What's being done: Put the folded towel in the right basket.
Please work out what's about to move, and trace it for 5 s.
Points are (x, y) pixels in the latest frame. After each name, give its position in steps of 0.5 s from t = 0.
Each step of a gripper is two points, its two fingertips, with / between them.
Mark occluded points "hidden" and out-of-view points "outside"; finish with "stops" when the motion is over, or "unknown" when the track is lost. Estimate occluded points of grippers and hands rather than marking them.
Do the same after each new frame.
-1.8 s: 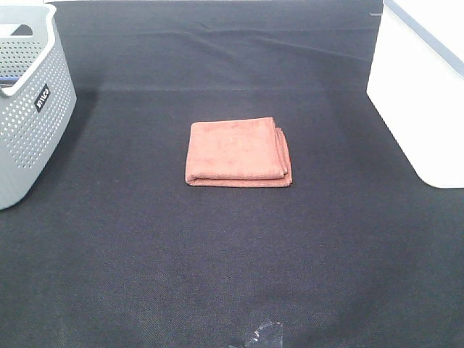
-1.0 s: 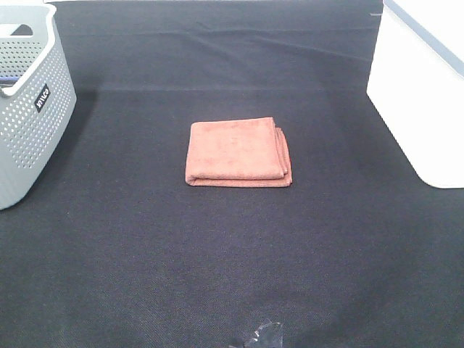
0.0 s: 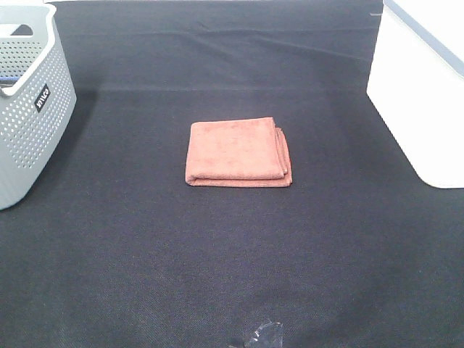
black robot gripper: outside outside outside outside outside outside outside outside (252, 127)/(290, 145) (265, 137)/(302, 153) (268, 143)/(303, 158)

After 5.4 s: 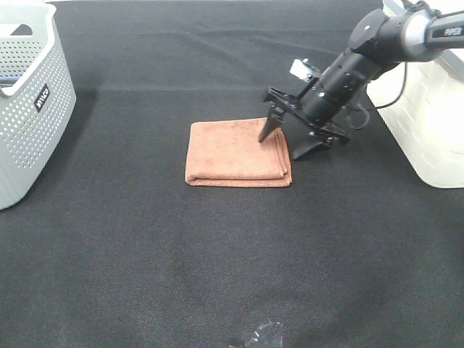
folded salmon-pink towel: (238, 153) (230, 152) (227, 137) hidden hidden hidden hidden hidden hidden hidden hidden
black robot gripper: (260, 141)/(294, 158) (242, 143)/(264, 154) (227, 129)/(239, 134) outside outside outside outside outside outside outside outside

